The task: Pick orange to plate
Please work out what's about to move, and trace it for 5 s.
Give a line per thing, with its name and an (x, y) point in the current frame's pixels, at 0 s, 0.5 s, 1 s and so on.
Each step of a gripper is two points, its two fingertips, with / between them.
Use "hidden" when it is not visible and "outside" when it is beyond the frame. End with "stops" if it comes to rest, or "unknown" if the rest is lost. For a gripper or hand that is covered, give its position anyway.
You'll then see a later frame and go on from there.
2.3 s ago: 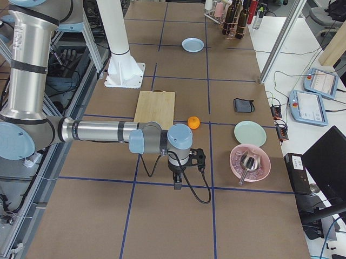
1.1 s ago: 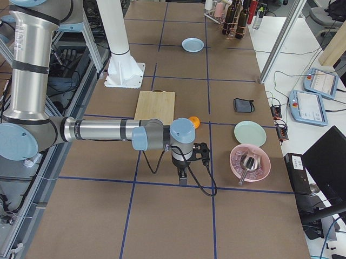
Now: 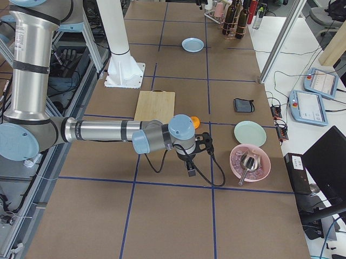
light blue plate: (192, 45) (192, 45) (192, 45) (192, 45) (195, 48) (197, 51) (198, 58) (194, 71) (193, 76) stops
robot's left gripper: (208, 3)/(203, 8) (202, 21)/(199, 25) (197, 32)/(195, 36) (194, 36)/(193, 40) (193, 40)/(193, 41) (195, 41)/(194, 41) (200, 51)/(200, 51) (193, 66)/(193, 66) (192, 68)/(192, 69) (195, 56)/(193, 62) (209, 22)/(204, 29)

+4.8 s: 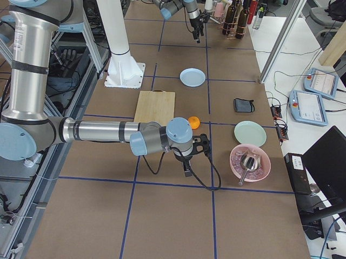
orange: (194, 122) (194, 122) (194, 122) (194, 122) (194, 122) (194, 122) (194, 122) (194, 122) (195, 118) (196, 109) (196, 91)
robot's left gripper: (203, 35)/(199, 42) (214, 3)/(209, 10) outside outside outside stops
robot's right gripper: (184, 154)/(188, 172) (184, 154)/(188, 172) (185, 152)/(189, 170) (190, 141)/(196, 158) (198, 120)/(203, 134) (199, 111)/(203, 123) (197, 112)/(200, 123) (193, 117)/(197, 127) (192, 119)/(195, 128) (196, 103)/(198, 111) (199, 77)/(200, 83)

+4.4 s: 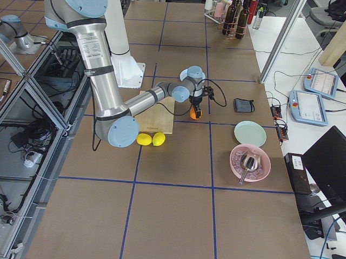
orange: (196, 113) (196, 95) (197, 77) (196, 74) (196, 76) (196, 76) (196, 76) hidden (196, 76) stops
robot's right gripper: (195, 109)/(197, 117) (199, 81)/(200, 88) (198, 70)/(197, 76) (196, 73)/(196, 79) (197, 69)/(197, 76) (207, 68)/(208, 77) (216, 83)/(220, 94) (221, 115)/(228, 128) (202, 158)/(206, 176) (180, 179)/(180, 200) (179, 180)/(179, 200)

